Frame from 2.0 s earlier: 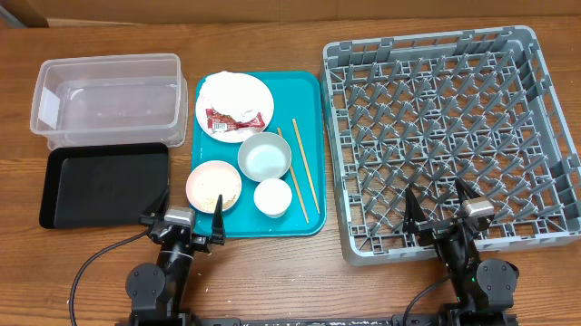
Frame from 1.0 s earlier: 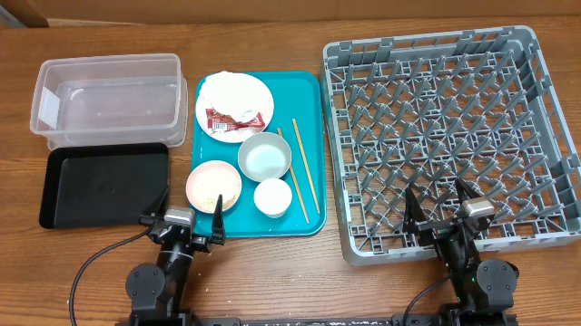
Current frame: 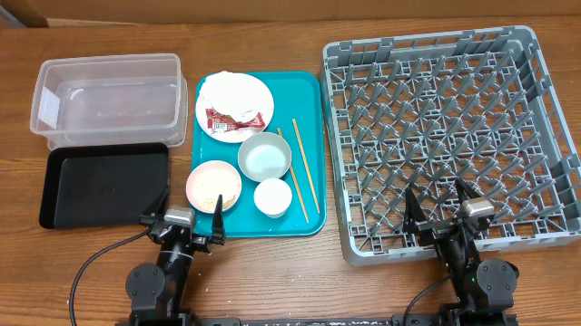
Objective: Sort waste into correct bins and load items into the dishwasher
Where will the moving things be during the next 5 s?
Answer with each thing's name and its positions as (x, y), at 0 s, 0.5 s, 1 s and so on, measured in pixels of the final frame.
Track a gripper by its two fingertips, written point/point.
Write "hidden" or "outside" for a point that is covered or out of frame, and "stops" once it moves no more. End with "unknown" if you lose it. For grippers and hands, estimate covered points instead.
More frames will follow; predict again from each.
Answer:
robot's left gripper: (171, 188)/(219, 196) (171, 188)/(219, 196) (171, 188)/(219, 196) (171, 188)/(219, 196) (171, 188)/(219, 196) (171, 187)/(219, 196) (174, 187)/(221, 196) (166, 186)/(217, 195) (165, 185)/(216, 194) (164, 184)/(215, 192) (156, 176)/(210, 185)
robot's right gripper: (409, 188)/(455, 179) (409, 188)/(455, 179) (409, 188)/(455, 179) (409, 188)/(455, 179) (409, 188)/(455, 179) (409, 188)/(455, 179) (406, 189)/(453, 177) (406, 189)/(453, 176) (409, 186)/(458, 172) (411, 186)/(461, 170) (418, 185)/(471, 165)

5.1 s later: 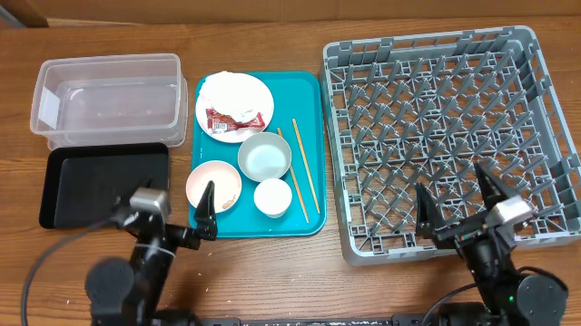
crumpled white napkin: (229, 96) (229, 96) (229, 96) (229, 96) (229, 96) (231, 99) (236, 100) (239, 85) (220, 59) (172, 38) (96, 92)
red snack wrapper: (234, 121) (234, 121) (234, 121) (234, 121) (234, 121) (236, 122) (240, 124) (242, 116) (222, 97) (176, 80) (113, 102)
robot's left gripper: (156, 173)/(210, 182) (153, 139)/(207, 147) (174, 128)/(219, 131) (201, 105)/(244, 102) (212, 84)/(255, 71) (221, 107)/(259, 92) (230, 121)/(255, 112) (241, 117)/(241, 117) (238, 83)/(238, 83) (173, 70)/(173, 70) (106, 103)/(106, 102)
robot's right gripper: (420, 182)/(474, 161) (423, 158)/(478, 140) (411, 140)/(461, 128) (401, 141)/(447, 127) (393, 140)/(436, 128) (387, 143)/(428, 134) stops

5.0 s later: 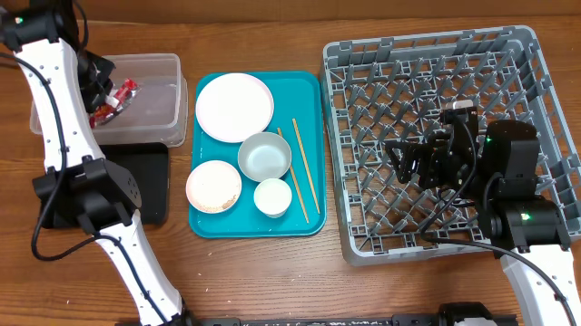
crumpled white napkin: (96, 92) (116, 103) (114, 103) hidden (114, 103) stops
red snack wrapper: (113, 102) (134, 129) (134, 129) hidden (134, 129) stops
white cup: (272, 197) (272, 197) (272, 197) (272, 197) (272, 197) (289, 197) (292, 197) (291, 193) (296, 180) (305, 162) (305, 154)
robot's left gripper: (106, 103)/(106, 102) (103, 114)/(116, 88) (88, 86)/(114, 64) (137, 129)/(172, 116) (232, 187)/(265, 191) (251, 202)/(281, 205) (262, 190)/(278, 190) (272, 194)/(278, 193) (277, 193)/(277, 193) (286, 163)/(286, 163) (285, 154)/(285, 154)
robot's right gripper: (387, 146)/(427, 137) (387, 146)/(427, 137) (386, 146)/(425, 138) (383, 147)/(422, 138) (383, 147)/(421, 138) (383, 148)/(421, 139) (383, 148)/(421, 139) (383, 148)/(421, 139) (379, 145)/(415, 138) (353, 139)/(371, 132) (328, 154)/(336, 142)

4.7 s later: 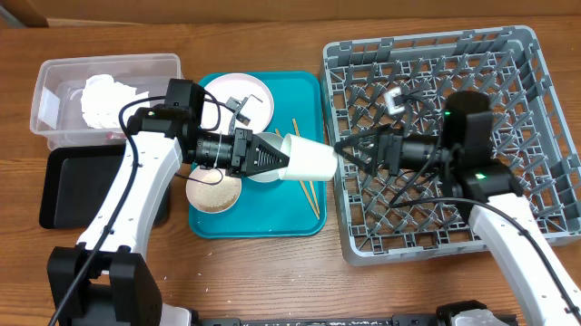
white cup: (308, 158) (303, 150) (303, 149) (302, 149) (295, 149) (357, 146) (383, 173) (386, 217) (374, 215) stops
robot's left gripper: (289, 160)/(289, 160) (285, 153)/(285, 153) (285, 152)/(285, 152) (285, 152)/(285, 152) (283, 153)/(285, 150) (256, 159)/(268, 157) (235, 162)/(250, 159) (232, 162)/(247, 160) (229, 164)/(249, 161) (222, 158)/(243, 155) (192, 152)/(215, 147)
robot's right gripper: (333, 149)/(345, 140) (318, 159)/(325, 144) (311, 158)/(317, 142) (306, 160)/(311, 146) (304, 158)/(309, 146) (356, 146)/(375, 152) (392, 186)/(423, 190) (377, 212)/(407, 214) (365, 214)/(407, 217) (336, 160)/(375, 162) (291, 155)/(326, 154)

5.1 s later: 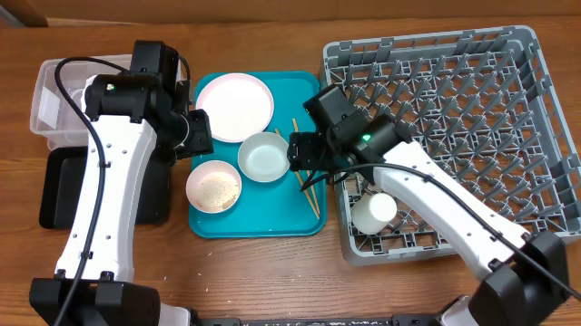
grey bowl: (264, 157) (264, 157) (264, 157) (291, 116) (317, 76) (336, 62) (349, 65) (362, 68) (359, 87) (351, 99) (349, 101)
robot's left gripper: (188, 152)/(211, 146) (178, 149)/(202, 142) (165, 148)/(205, 135) (161, 149)/(209, 134) (161, 147)/(209, 133) (161, 147)/(209, 132) (161, 147)/(209, 132) (161, 147)/(209, 132) (161, 147)/(209, 132) (161, 147)/(209, 133) (164, 143)/(211, 127)
robot's right gripper: (290, 156)/(325, 156) (283, 147)/(306, 147) (286, 159)/(298, 160) (293, 163)/(293, 163) (321, 107)/(321, 107) (392, 40)/(393, 40) (399, 52)/(399, 52) (392, 63)/(392, 63) (355, 79)/(376, 62) (318, 97)/(351, 71) (242, 154)/(274, 136)

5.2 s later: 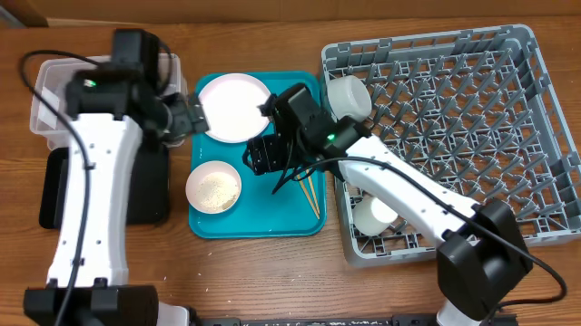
pink bowl with rice: (213, 187) (224, 178) (235, 170) (242, 166) (235, 180) (235, 195) (234, 198) (234, 198) (235, 188) (183, 166) (135, 176)
robot's left gripper: (150, 143)/(198, 124) (107, 126)/(159, 100) (107, 127)/(159, 100) (107, 127)/(159, 100) (107, 122)/(158, 96) (111, 121)/(160, 96) (152, 124)/(201, 107) (258, 192)/(288, 185) (269, 194)/(269, 194) (196, 151)/(197, 151) (136, 165)/(136, 164)
robot's right gripper: (246, 160)/(274, 154) (238, 192)/(256, 190) (263, 179)/(263, 179) (276, 169)/(276, 169) (261, 170)/(261, 170) (259, 191)/(259, 191) (275, 138)/(291, 136) (397, 77)/(419, 83) stops

